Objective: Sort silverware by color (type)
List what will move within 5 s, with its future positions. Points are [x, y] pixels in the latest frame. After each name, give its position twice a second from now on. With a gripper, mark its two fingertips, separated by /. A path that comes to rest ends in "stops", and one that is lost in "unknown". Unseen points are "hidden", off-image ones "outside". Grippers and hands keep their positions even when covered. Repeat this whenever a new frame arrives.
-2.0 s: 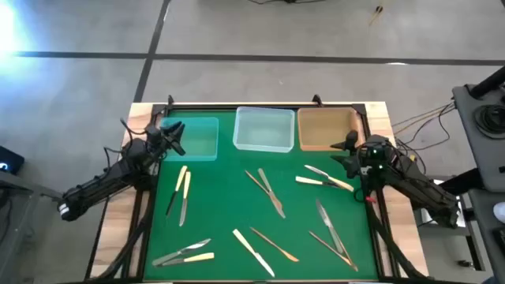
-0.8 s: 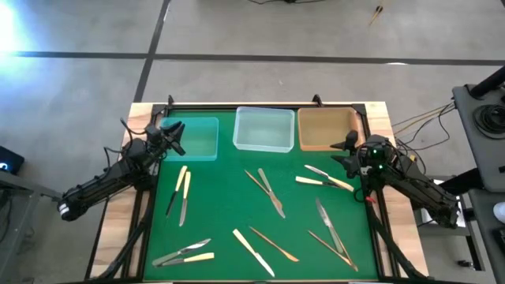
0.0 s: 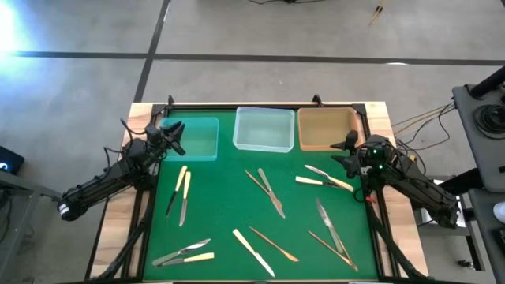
robot's right gripper: [331, 159]/[329, 149] [331, 160]/[329, 151] [332, 158]/[329, 149] [322, 155]/[323, 144] [320, 144]/[322, 135] [321, 138]/[325, 127] [322, 136]/[325, 127] [319, 144]/[321, 138] [326, 153]/[331, 148] [331, 171]/[337, 167] [336, 181]/[344, 177]

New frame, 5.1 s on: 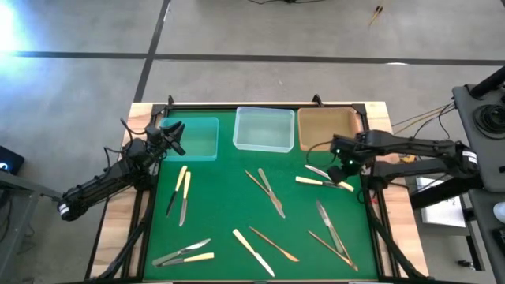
cream-handled knife: [330, 178] [330, 178] [330, 178] [330, 178] [331, 178] [328, 157] [326, 130] [325, 127] [325, 130] stops
robot's right gripper: [337, 181]/[345, 177] [335, 182]/[342, 176] [331, 181]/[338, 175] [330, 181]/[336, 175] [331, 178]/[332, 178] [328, 171]/[329, 170] [325, 129]/[325, 128] [331, 127]/[332, 125] [330, 127]/[332, 125] [314, 164]/[317, 161] [306, 183]/[307, 178]

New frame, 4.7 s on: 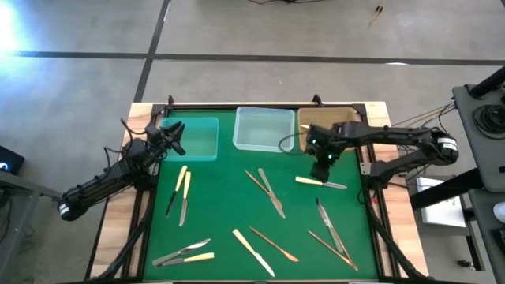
cream-handled knife: [320, 183] [320, 183] [320, 183] [320, 183] [320, 183] [322, 180] [324, 170] [325, 156] [325, 142] [325, 136] [325, 136]
robot's right gripper: [314, 175]/[315, 170] [305, 186]/[305, 181] [302, 184]/[303, 179] [301, 183]/[301, 175] [298, 183]/[299, 174] [300, 180]/[300, 177] [303, 164]/[304, 161] [312, 121]/[313, 118] [313, 125]/[316, 119] [291, 144]/[296, 138] [271, 161]/[278, 156]

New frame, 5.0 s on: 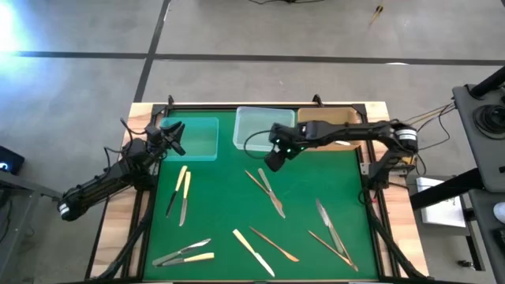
green-handled knife: [271, 192] [271, 192] [271, 192] [271, 192] [271, 190] [265, 157] [266, 128] [268, 127] [267, 132] stops
robot's right gripper: [271, 161]/[278, 156] [261, 173]/[267, 168] [255, 173]/[260, 170] [260, 172]/[265, 170] [262, 175]/[263, 174] [247, 147]/[247, 146] [245, 107]/[246, 106] [251, 118]/[252, 116] [251, 129]/[255, 124] [252, 156]/[258, 152] [256, 174]/[262, 171]

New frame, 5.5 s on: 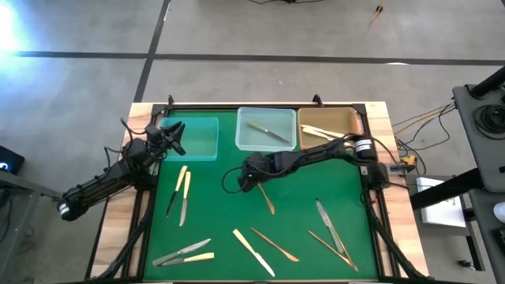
copper knife: [264, 192] [263, 191] [258, 192] [245, 190] [232, 182] [218, 172] [219, 172] [219, 169] [222, 150] [218, 134] [206, 134]
robot's left gripper: [182, 123]/[185, 124] [182, 123]/[185, 125] [182, 123]/[185, 125] [182, 123]/[185, 124] [182, 121]/[184, 123] [180, 119]/[180, 120] [185, 125]/[185, 126] [186, 128]/[185, 129] [184, 133]/[181, 134] [198, 139]/[194, 142] [201, 134]/[199, 137]
robot's right gripper: [249, 178]/[255, 175] [250, 181]/[255, 177] [248, 181]/[248, 181] [227, 173]/[227, 173] [216, 169]/[216, 168] [205, 155]/[206, 155] [205, 156]/[205, 156] [204, 155]/[205, 155] [208, 132]/[209, 132] [203, 115]/[204, 115] [194, 118]/[194, 118]

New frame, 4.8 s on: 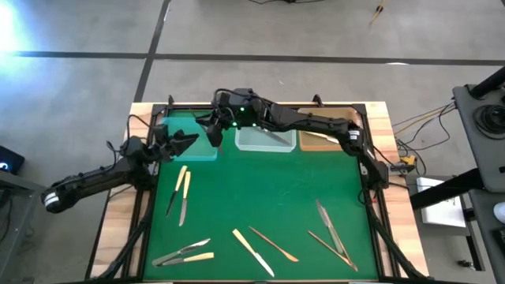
copper knife: [208, 134] [202, 134] [196, 134] [190, 127] [181, 131] [186, 140] [190, 144] stops
robot's left gripper: [199, 136]/[197, 139] [206, 129]/[204, 134] [213, 133]/[213, 134] [197, 124]/[197, 124] [187, 133]/[187, 133] [190, 132]/[191, 133] [190, 137]/[192, 141] [205, 133]/[206, 136] [208, 132]/[209, 135] stops
robot's right gripper: [197, 118]/[197, 118] [193, 119]/[193, 118] [194, 118]/[194, 118] [201, 109]/[201, 109] [233, 131]/[233, 130] [265, 154]/[265, 153] [274, 167]/[274, 166] [310, 186]/[311, 185] [299, 211]/[299, 211] [293, 224]/[293, 224] [288, 225]/[288, 224]

